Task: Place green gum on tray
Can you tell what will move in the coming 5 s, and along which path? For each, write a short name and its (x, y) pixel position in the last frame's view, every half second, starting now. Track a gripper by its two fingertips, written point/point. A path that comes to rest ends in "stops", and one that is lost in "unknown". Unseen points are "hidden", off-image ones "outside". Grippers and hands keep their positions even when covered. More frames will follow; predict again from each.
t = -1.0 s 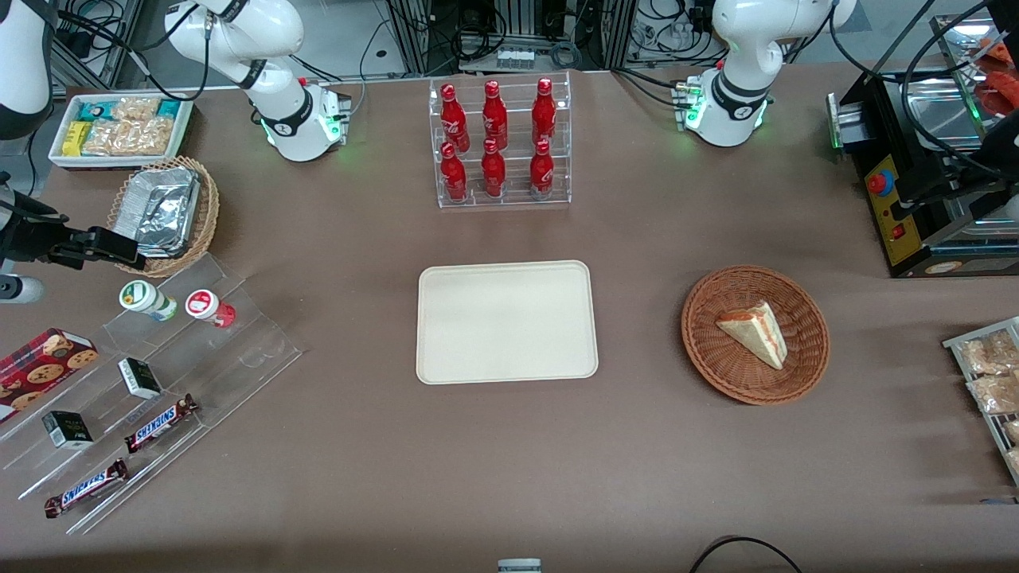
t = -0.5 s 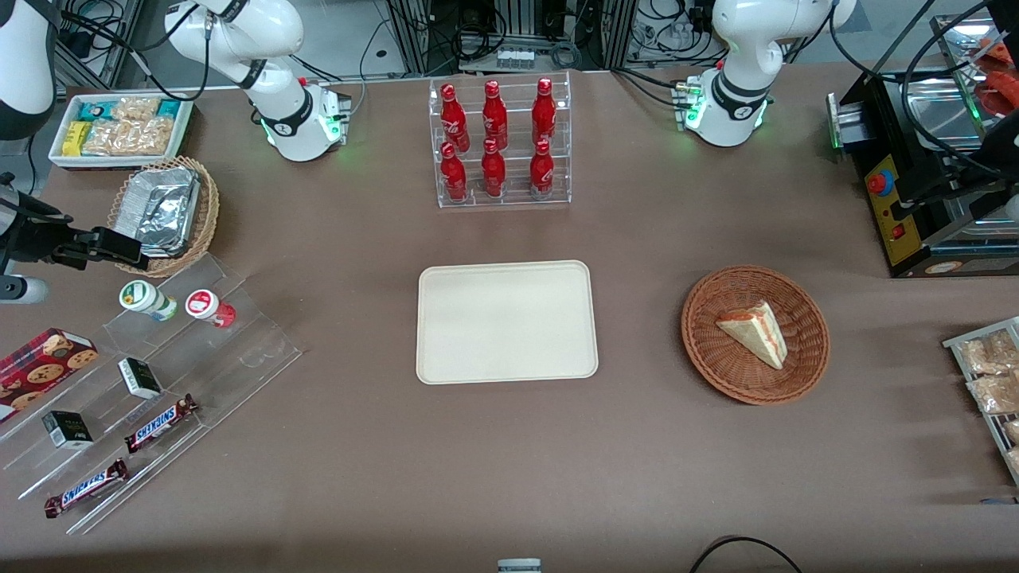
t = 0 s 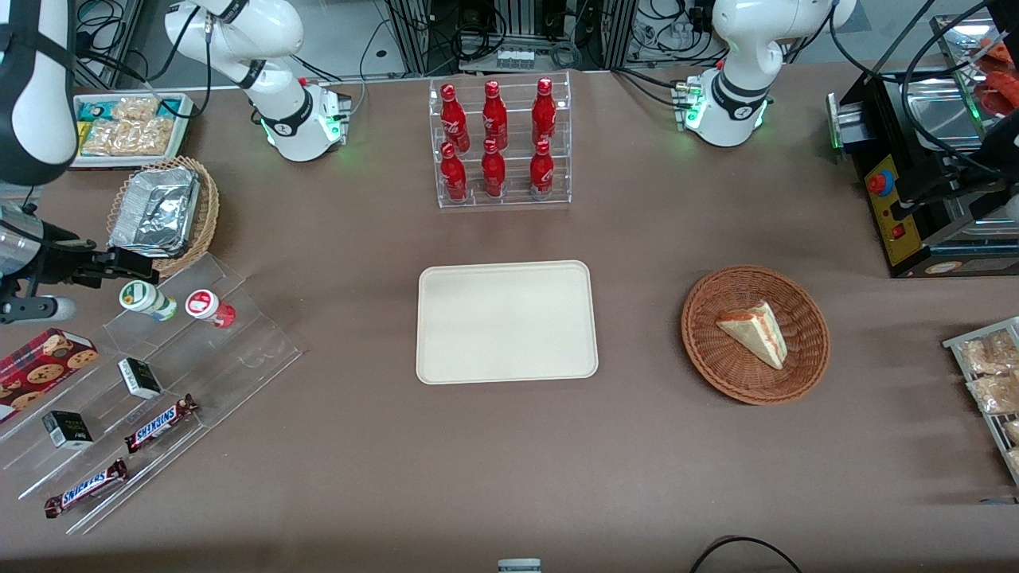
white gum bottle with green label: (146, 299) (146, 299) (146, 299) (146, 299) (146, 299) (141, 301) (127, 291) (203, 281) (322, 272) (431, 287) (481, 307)
gripper: (103, 282)/(156, 278) (107, 300)/(157, 282) (109, 297)/(156, 273) (115, 303)/(160, 278) (120, 307)/(162, 284) (120, 310)/(150, 294) (102, 296)/(132, 279) (179, 285)/(210, 270) (301, 263)/(333, 255) (416, 282)/(446, 280) (465, 304)/(493, 305)

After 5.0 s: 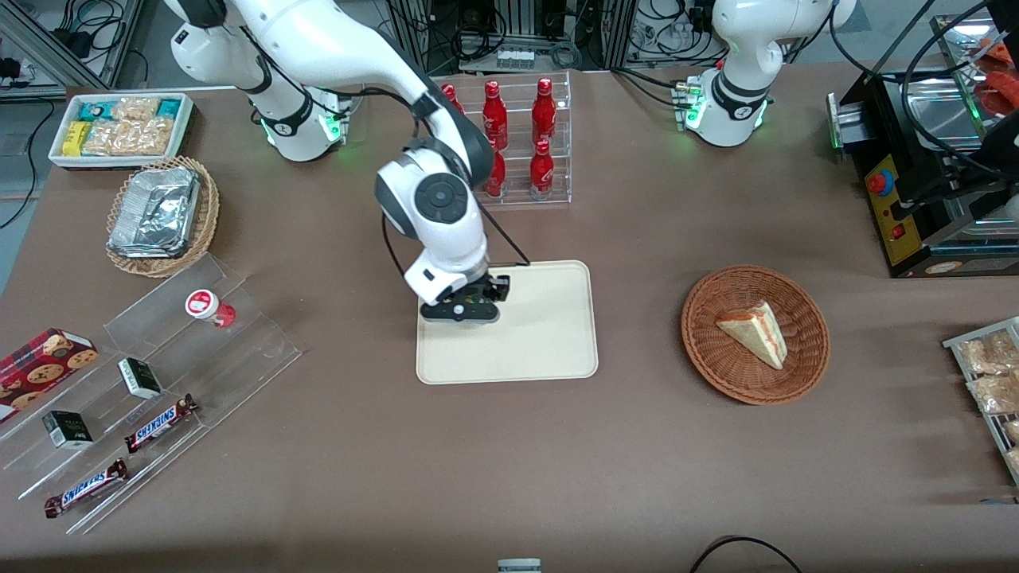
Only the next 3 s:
white gum bottle with green label: (479, 307) (502, 307) stops
gripper: (462, 303)/(490, 303) (488, 304)/(514, 305) (487, 306)/(519, 307) (474, 302)/(517, 305) (377, 285)/(427, 287) (232, 270)/(285, 268) (137, 266)/(189, 268)

